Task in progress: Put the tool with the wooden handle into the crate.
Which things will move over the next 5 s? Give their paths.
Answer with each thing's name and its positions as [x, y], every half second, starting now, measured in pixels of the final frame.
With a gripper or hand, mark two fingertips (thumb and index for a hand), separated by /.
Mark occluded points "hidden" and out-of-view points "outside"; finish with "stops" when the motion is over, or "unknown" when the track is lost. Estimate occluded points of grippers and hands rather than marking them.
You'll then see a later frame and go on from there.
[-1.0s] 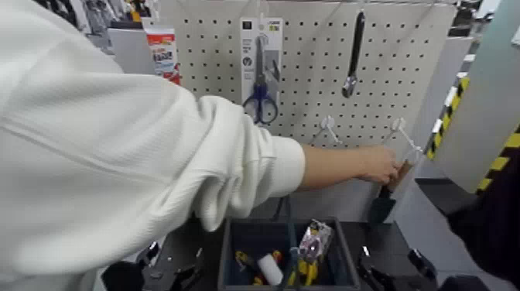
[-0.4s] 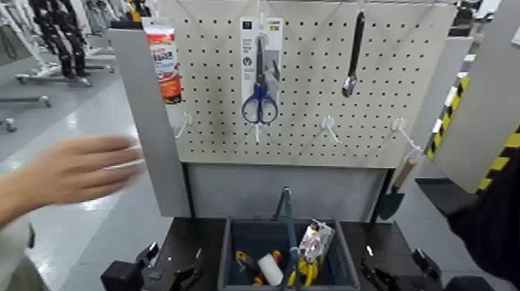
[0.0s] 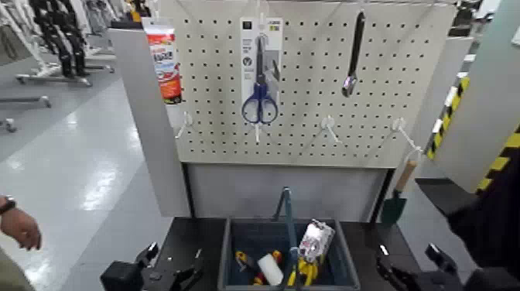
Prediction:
robot's right gripper: [379, 254]/[428, 250] [408, 246]/[456, 237] [423, 235]/[468, 220] [430, 221]/[471, 203] [424, 212]/[457, 193] [414, 204]/[442, 184] [403, 196]/[428, 176] [396, 190]/[419, 173] [392, 178]/[401, 172] [393, 178]/[396, 175] [400, 177]/[403, 175]

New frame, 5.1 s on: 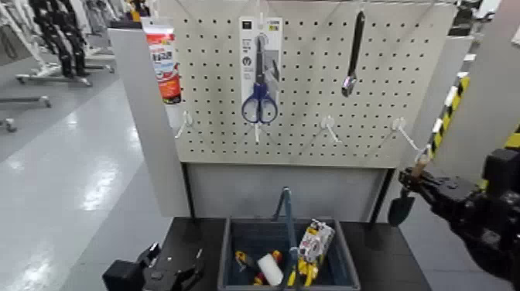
garden trowel with wooden handle: [408, 192] [407, 193] [405, 194] [381, 203] [356, 211] [334, 220] [321, 241] [317, 278] stops
hand on the right: outside outside outside outside outside outside outside outside outside [62, 94]/[71, 84] [274, 105]/[289, 99]
hand on the left: outside outside outside outside outside outside outside [6, 266]/[13, 269] [22, 238]/[32, 240] [27, 237]/[33, 240] outside
robot's right gripper: [403, 177]/[406, 175] [406, 182]/[410, 180] [403, 179]/[406, 177] [393, 179]/[397, 178] [366, 193]/[369, 192] [338, 205]/[341, 205] [317, 213]/[320, 213] [324, 213]/[338, 211] [331, 215]/[358, 209] [345, 216]/[386, 211] [359, 232]/[405, 227]

